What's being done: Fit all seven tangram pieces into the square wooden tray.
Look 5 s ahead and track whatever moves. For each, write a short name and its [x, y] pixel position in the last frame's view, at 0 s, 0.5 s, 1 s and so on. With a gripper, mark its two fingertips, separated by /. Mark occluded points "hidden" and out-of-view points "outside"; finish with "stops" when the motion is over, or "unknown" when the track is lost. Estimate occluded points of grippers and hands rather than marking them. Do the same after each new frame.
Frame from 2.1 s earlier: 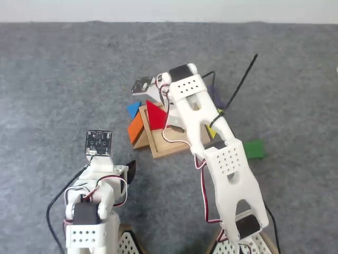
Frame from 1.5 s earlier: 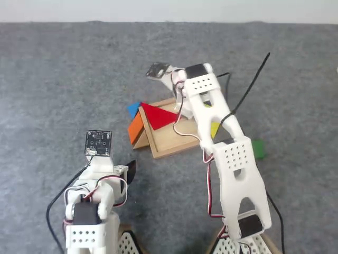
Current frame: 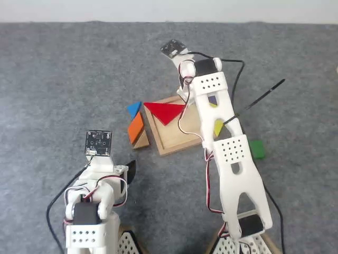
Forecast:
red large triangle: [165, 111] [165, 111] [165, 111] [165, 111] [167, 110] [173, 107] [178, 104] [181, 103] [174, 111] [177, 119] [177, 119]
square wooden tray: [180, 123] [180, 123] [180, 123] [180, 123] [180, 123] [181, 121] [182, 119] [182, 118] [173, 126] [172, 133] [172, 133]
yellow large triangle: [215, 115] [215, 115] [215, 115] [215, 115] [216, 115] [217, 115] [218, 115] [218, 116] hidden [214, 130] [224, 127]
brown small triangle: [142, 141] [142, 141] [142, 141] [142, 141] [142, 141] [142, 141] [142, 141] [142, 141] [137, 144] [135, 146] [135, 146]
right gripper: [187, 106]/[195, 99] [178, 114]/[185, 108] [176, 121]/[181, 116] [168, 124]/[174, 119] [166, 122]/[172, 117] [190, 121]/[196, 116] [214, 120]/[220, 115] [208, 127]/[213, 123] [187, 143]/[193, 139] [200, 137]/[206, 132] [218, 130]/[226, 124]

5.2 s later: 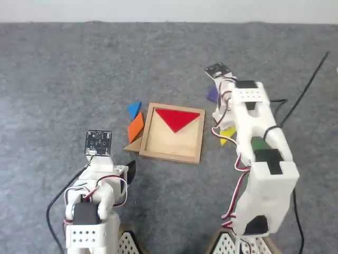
yellow large triangle: [228, 126] [228, 126] [230, 127] [232, 128] [232, 129] [232, 130] [219, 130] [179, 125] [174, 126] [170, 126] [167, 127]
right gripper: [224, 127]/[233, 121] [219, 127]/[233, 118] [219, 129]/[235, 120] [222, 130]/[239, 122] [222, 133]/[240, 126] [222, 137]/[240, 129] [210, 137]/[228, 129] [169, 131]/[187, 124] [164, 131]/[182, 124] [160, 132]/[178, 125] [157, 134]/[175, 127]

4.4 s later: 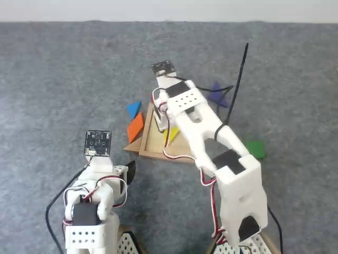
yellow large triangle: [171, 126] [167, 127] [164, 128] [161, 129] [161, 130] [163, 130] [161, 130] [157, 131] stops
right gripper: [161, 132]/[179, 124] [157, 133]/[175, 126] [154, 135]/[172, 128] [150, 137]/[169, 130] [150, 137]/[170, 129] [166, 116]/[183, 111] [176, 126]/[187, 123] [172, 131]/[183, 127] [215, 135]/[226, 131] [235, 147]/[245, 144] [248, 160]/[258, 159]

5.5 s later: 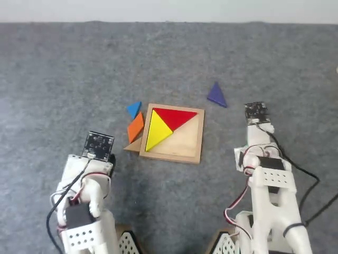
orange parallelogram: [136, 128] [136, 128] [136, 128] [133, 126] [126, 127] [123, 129] [121, 130] [121, 130] [123, 132] stops
left gripper: [97, 156]/[113, 156] [81, 137]/[106, 137] [123, 125]/[139, 135] [127, 123]/[141, 132] [122, 122]/[136, 130] [118, 124]/[130, 132] [115, 125]/[127, 132] [116, 127]/[129, 135] [118, 130]/[131, 138] [118, 130]/[131, 139] [115, 129]/[129, 135]
right gripper: [249, 161]/[261, 159] [255, 167]/[289, 160] [256, 169]/[292, 161] stops

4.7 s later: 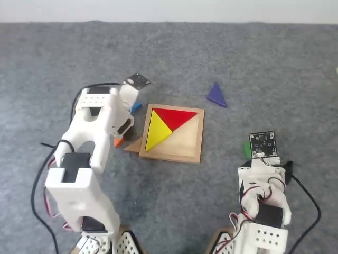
orange parallelogram: [121, 133] [121, 136] [121, 138] [121, 138] [119, 138] [118, 137] [115, 136] [116, 128] [137, 125] [169, 128] [189, 132]
left gripper: [117, 130]/[130, 138] [114, 129]/[128, 133] [116, 131]/[132, 136] [119, 135]/[137, 143] [115, 136]/[132, 145] [112, 135]/[126, 143] [110, 135]/[122, 140] [111, 128]/[124, 131] [131, 125]/[145, 128] [163, 128]/[177, 131] [184, 130]/[197, 135]
right gripper: [256, 169]/[291, 162] [256, 169]/[291, 162] [256, 169]/[291, 162] [256, 169]/[291, 162] [256, 169]/[291, 162] [256, 169]/[291, 162] [256, 169]/[291, 162] [256, 169]/[291, 162] [258, 169]/[293, 163] [261, 169]/[296, 165] [263, 169]/[299, 166]

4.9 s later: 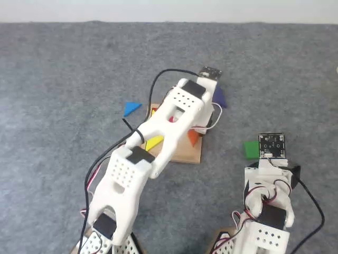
orange parallelogram: [194, 131] [170, 135] [145, 139] [121, 143] [107, 145] [107, 147] [108, 147] [107, 149] [103, 149] [89, 144] [89, 143]
left gripper: [189, 130]/[202, 134] [164, 134]/[177, 138] [140, 137]/[153, 142] [116, 141]/[129, 147] [99, 138]/[113, 144] [90, 135]/[104, 141] [82, 137]/[98, 142] [91, 141]/[107, 147] [97, 145]/[112, 151] [82, 139]/[93, 144] [86, 131]/[96, 135]

